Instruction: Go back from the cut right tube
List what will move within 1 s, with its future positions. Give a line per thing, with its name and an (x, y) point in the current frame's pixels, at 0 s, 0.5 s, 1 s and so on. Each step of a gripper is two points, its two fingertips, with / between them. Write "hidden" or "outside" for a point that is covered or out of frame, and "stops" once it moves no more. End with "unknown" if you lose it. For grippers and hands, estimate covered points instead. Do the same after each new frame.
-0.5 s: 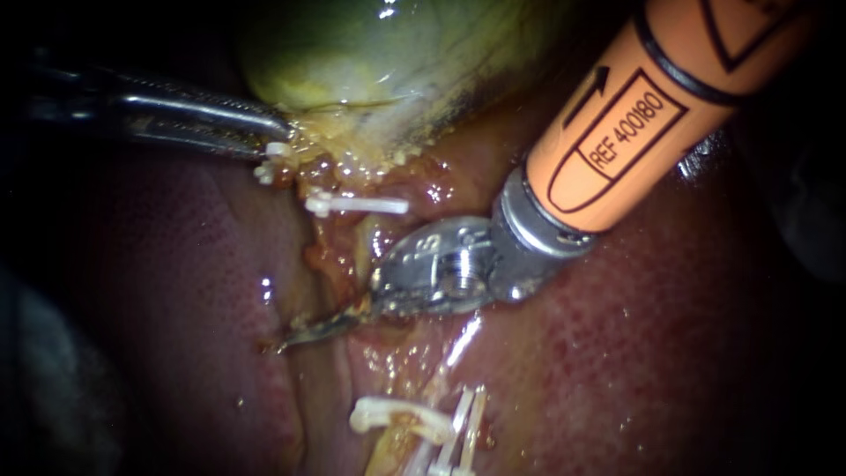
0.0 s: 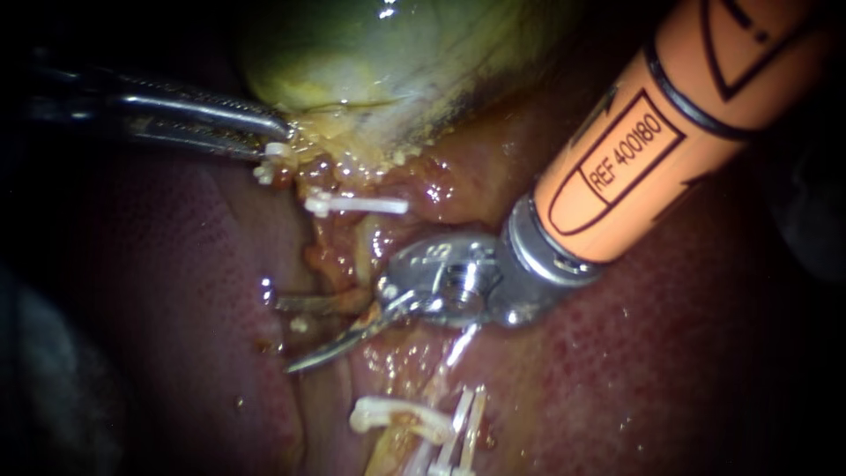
right gripper (curved surgical scissors): (270, 303)/(287, 370) (420, 283)/(426, 366) (515, 230)/(517, 317)

